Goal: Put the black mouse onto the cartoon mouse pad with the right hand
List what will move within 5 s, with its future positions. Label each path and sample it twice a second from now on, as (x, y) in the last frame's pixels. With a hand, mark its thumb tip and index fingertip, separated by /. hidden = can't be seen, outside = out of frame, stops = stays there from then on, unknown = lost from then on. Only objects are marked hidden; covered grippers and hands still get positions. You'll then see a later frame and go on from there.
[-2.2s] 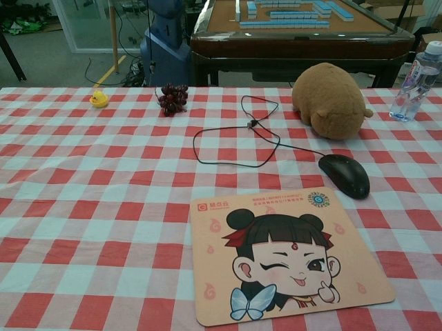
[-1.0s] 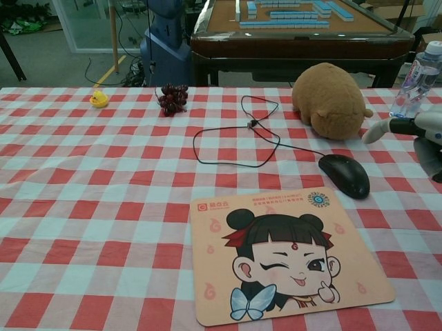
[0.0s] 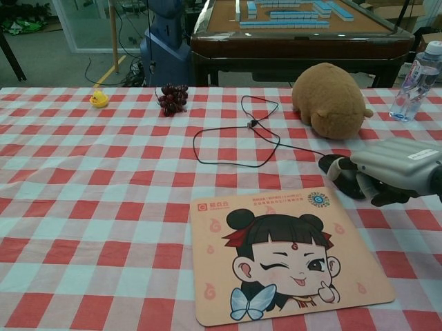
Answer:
black wired mouse: (345, 176) (351, 174) (365, 168) (371, 163) stops
right robot hand: (360, 176)/(331, 177) (376, 179)/(347, 181) (405, 171)/(375, 175) (426, 151)/(393, 154) (429, 130)/(397, 129) (416, 151)/(390, 131) (406, 175)/(391, 130) (395, 168)/(391, 133) (388, 168)/(389, 138) (383, 169)/(385, 141) (376, 171)/(379, 145)

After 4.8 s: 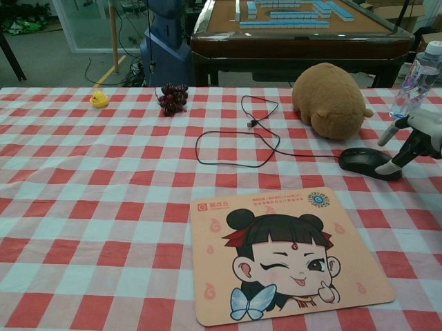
black wired mouse: (371, 163) (371, 163) (371, 163) (368, 167) (368, 164) (359, 175) (336, 195) (315, 212) (300, 224) (297, 227) (297, 227)
right robot hand: (378, 170)/(381, 143) (374, 172)/(378, 146) (374, 174)/(377, 150) (369, 179)/(378, 154) (371, 177)/(378, 149) (367, 191)/(368, 158) (350, 213)/(341, 176) (332, 230)/(317, 191) (318, 239)/(301, 199) (327, 230)/(304, 197) (337, 198)/(306, 196)

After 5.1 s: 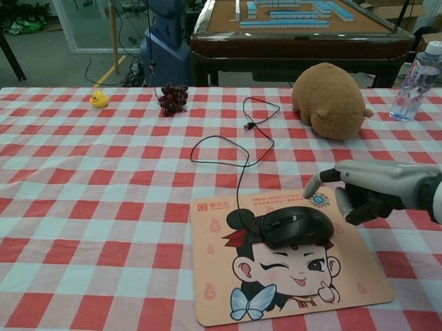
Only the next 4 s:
black wired mouse: (297, 227) (297, 227) (297, 232) (289, 248) (277, 260) (263, 272) (251, 279) (247, 280) (247, 280)
right robot hand: (339, 191)/(307, 196) (347, 201)/(315, 208) (354, 212)/(320, 217) (355, 228)/(316, 234) (350, 250)/(307, 256) (340, 270)/(297, 275) (325, 287)/(282, 293) (340, 265)/(291, 271) (406, 199)/(366, 197)

